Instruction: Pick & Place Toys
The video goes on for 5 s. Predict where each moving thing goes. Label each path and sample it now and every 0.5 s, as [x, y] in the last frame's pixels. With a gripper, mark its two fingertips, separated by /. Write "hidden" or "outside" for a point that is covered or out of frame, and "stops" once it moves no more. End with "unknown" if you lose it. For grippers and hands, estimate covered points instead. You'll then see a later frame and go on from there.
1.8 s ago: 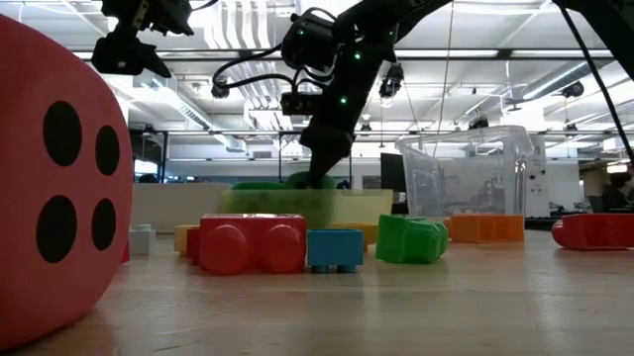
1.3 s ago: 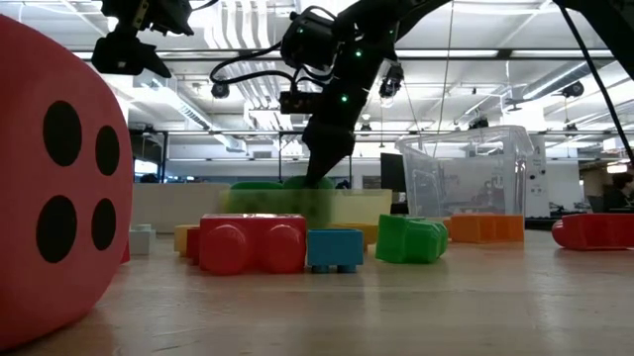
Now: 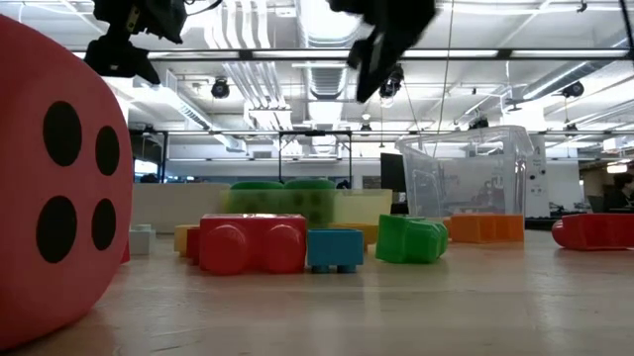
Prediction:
green toy block: [411, 239] [411, 239] [411, 239] [411, 220] [412, 163] [413, 106] [421, 81] [445, 120] [467, 157] [471, 180] [471, 199]
robot's right gripper: [380, 76]/[363, 102] [449, 128]/[392, 138] [452, 185]/[380, 184] [464, 257]/[389, 246] [464, 249]/[427, 243] [434, 124]/[410, 127] [411, 71]/[411, 78] [440, 111]/[448, 116] [454, 171]/[463, 173] [463, 194]/[473, 196] [460, 209]/[470, 211]

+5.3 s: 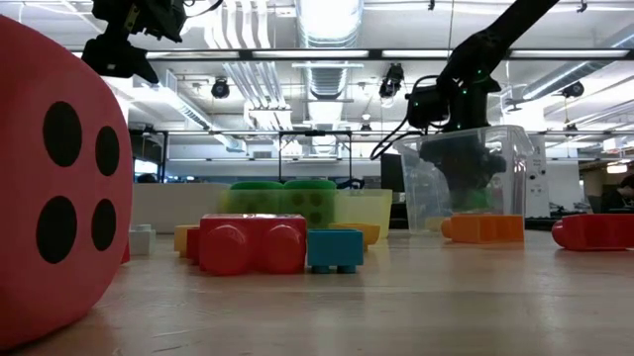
robot's left gripper: [156, 83]/[176, 46] [155, 83]/[177, 46] [153, 82]/[167, 42] [98, 127]/[104, 98] [90, 158]/[59, 140] [72, 191]/[28, 175] [55, 207]/outside [83, 208]/[20, 197] [67, 221]/outside [68, 227]/outside [71, 231]/outside
robot's right gripper: [458, 207]/[468, 209] [450, 206]/[474, 209] [446, 187]/[469, 193] [441, 144]/[464, 159] [440, 91]/[459, 117] [440, 86]/[457, 112] [439, 86]/[457, 112] [437, 84]/[455, 110] [437, 84]/[455, 111] [435, 83]/[454, 110] [432, 81]/[450, 108]

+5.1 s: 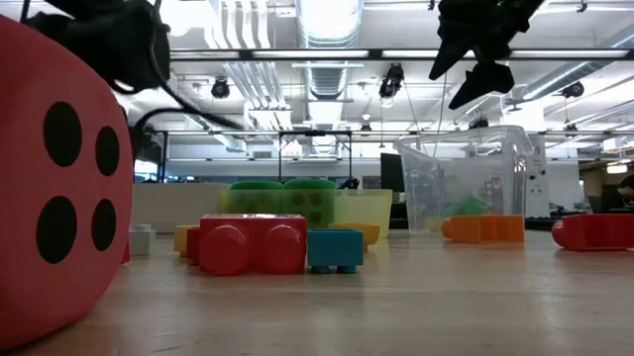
flat wooden block: hidden hidden hidden [157, 128] [182, 146] [181, 172] [178, 181] hidden hidden hidden hidden
robot's left gripper: [66, 238]/outside [52, 250]/outside [72, 213]/[21, 217] [186, 117]/[178, 112] [187, 155]/[186, 155] [194, 172]/[187, 177] [186, 188]/[181, 193] [187, 197]/[181, 202] [183, 198]/[177, 202] [182, 197]/[176, 202] [183, 170]/[186, 167]
robot's right gripper: [432, 81]/[450, 108] [432, 81]/[450, 108] [432, 81]/[450, 108] [433, 75]/[450, 106] [432, 70]/[447, 103] [431, 69]/[446, 103] stops

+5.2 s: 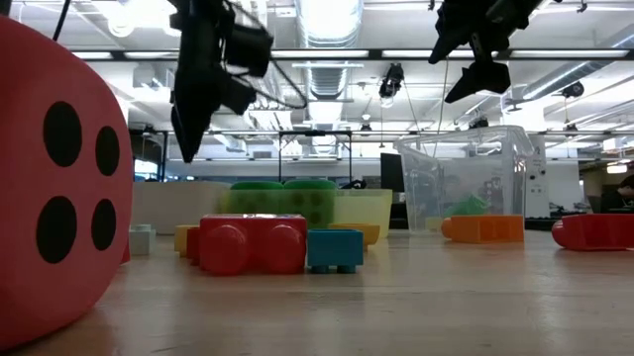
light gray toy brick: [141, 240] [141, 240] [141, 240] [141, 240] [142, 240] [143, 240] [222, 137] [302, 35] hidden hidden hidden
robot's left gripper: [188, 161]/[192, 153] [196, 164]/[180, 158] [157, 191]/[125, 179] [142, 224]/[113, 222] [151, 245]/[126, 251] [140, 252]/[125, 256] [175, 187]/[170, 179] [326, 13]/outside outside outside outside
robot's right gripper: [431, 65]/[446, 101] [430, 64]/[446, 101] [430, 64]/[446, 101] [430, 64]/[446, 101] [430, 64]/[446, 101] [431, 64]/[447, 101] [425, 35]/[428, 80] outside outside outside outside

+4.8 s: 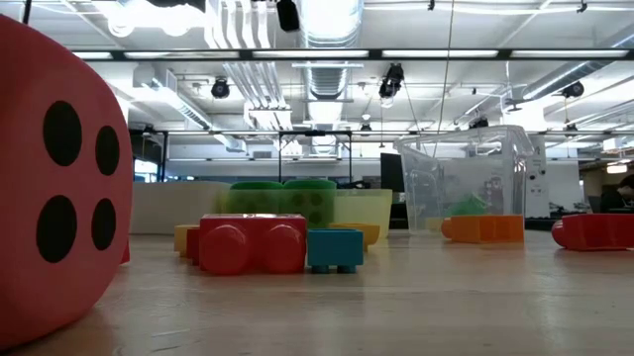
light gray toy brick: hidden hidden hidden hidden [457, 121] [461, 162] [470, 193] [473, 202] [474, 205] stops
robot's left gripper: outside outside outside outside [292, 1]/outside [292, 1]/outside outside outside [289, 3]/outside [288, 7]/outside [251, 68]/[274, 9]
robot's right gripper: outside outside outside outside/[396, 3] [442, 105]/[448, 111] [455, 165]/[460, 169] [465, 201]/[471, 204] [466, 204]/[472, 207] [463, 200]/[472, 204] [458, 192]/[466, 197] [460, 173]/[469, 180]

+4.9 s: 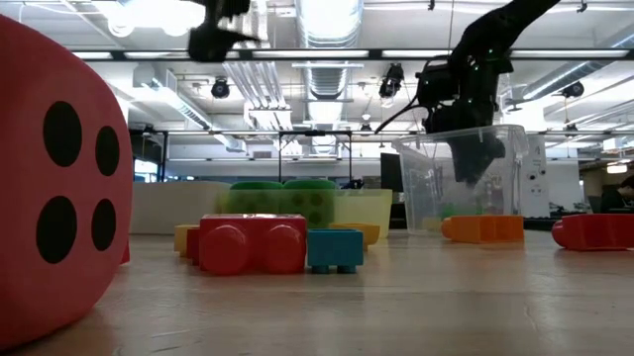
small yellow toy brick: [190, 240] [190, 240] [190, 240] [190, 240] [190, 240] [190, 240] [190, 240] [192, 240] [201, 195] [213, 138] [285, 12]
small red toy brick: [204, 246] [204, 246] [204, 246] [204, 246] [204, 246] [204, 246] [220, 238] hidden hidden hidden hidden
robot's left gripper: [268, 41]/outside [230, 119]/[245, 68] [202, 156]/[218, 112] [178, 185]/[189, 152] [167, 236]/[149, 234] [204, 227]/[188, 227] [213, 227]/[188, 234] [215, 246]/[188, 259] [209, 257]/[191, 264] [190, 237]/[183, 232] [296, 29]/[300, 8]
robot's right gripper: [459, 182]/[469, 187] [451, 127]/[459, 136] [444, 90]/[452, 104] [439, 107]/[448, 122] [438, 78]/[445, 100] [436, 66]/[444, 91] [436, 66]/[444, 91] [439, 67]/[446, 92] [439, 67]/[446, 92] [441, 43]/[438, 71] outside

